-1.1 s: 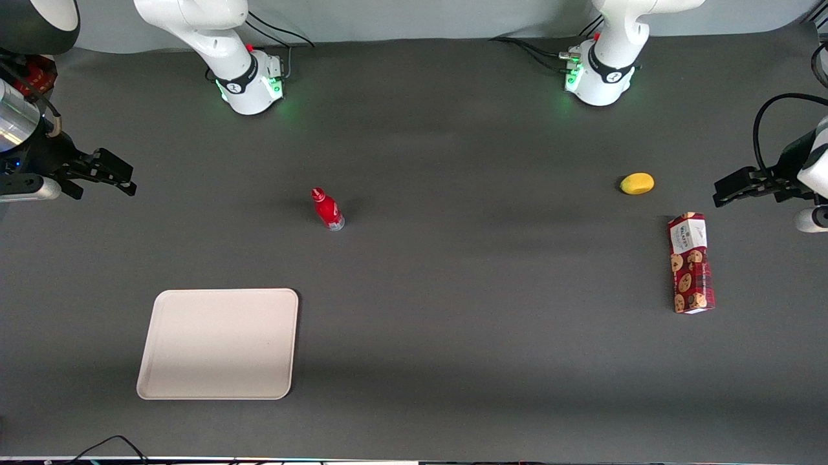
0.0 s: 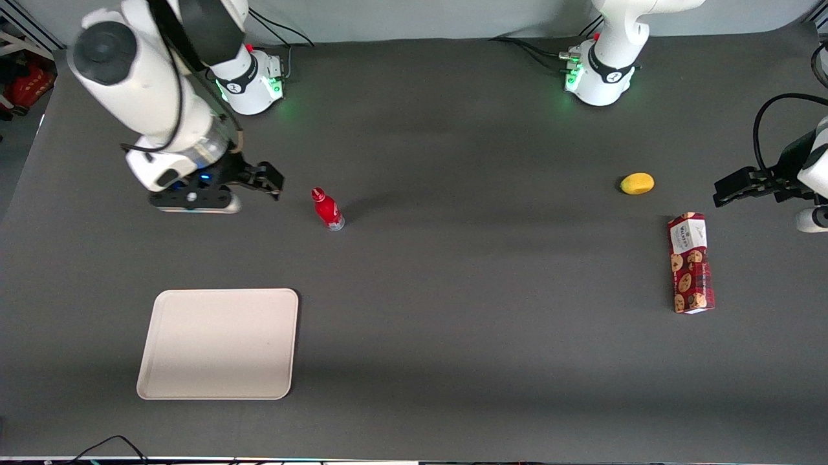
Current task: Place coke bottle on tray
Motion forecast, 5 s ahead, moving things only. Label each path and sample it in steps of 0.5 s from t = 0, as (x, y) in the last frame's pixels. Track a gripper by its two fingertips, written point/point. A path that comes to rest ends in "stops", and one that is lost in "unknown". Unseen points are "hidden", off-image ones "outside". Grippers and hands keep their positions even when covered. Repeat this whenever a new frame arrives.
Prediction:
red coke bottle: (329, 209) (329, 209) (329, 209) (329, 209) (329, 209) (310, 216) (255, 235) (200, 255) (150, 287) (130, 323) (134, 338)
gripper: (232, 196)/(277, 197) (284, 197)/(325, 196) (301, 194)/(338, 192) (302, 199)/(338, 198) (309, 200)/(336, 199) (315, 202)/(329, 201) (287, 189)/(304, 189) (184, 223)/(204, 219) (117, 285)/(136, 276) (101, 325)/(118, 314) (114, 340)/(129, 330)

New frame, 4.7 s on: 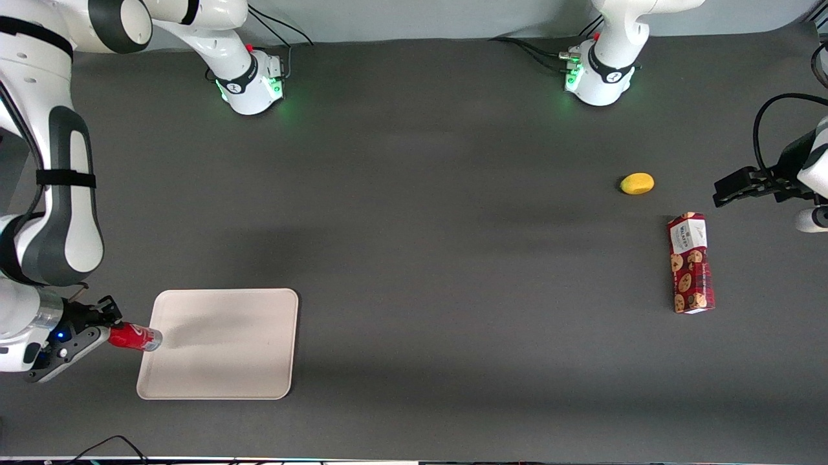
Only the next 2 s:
gripper: (105, 337)/(121, 326) (119, 342)/(133, 332) (122, 344)/(138, 333) (92, 338)/(134, 316) (111, 253)/(158, 243)

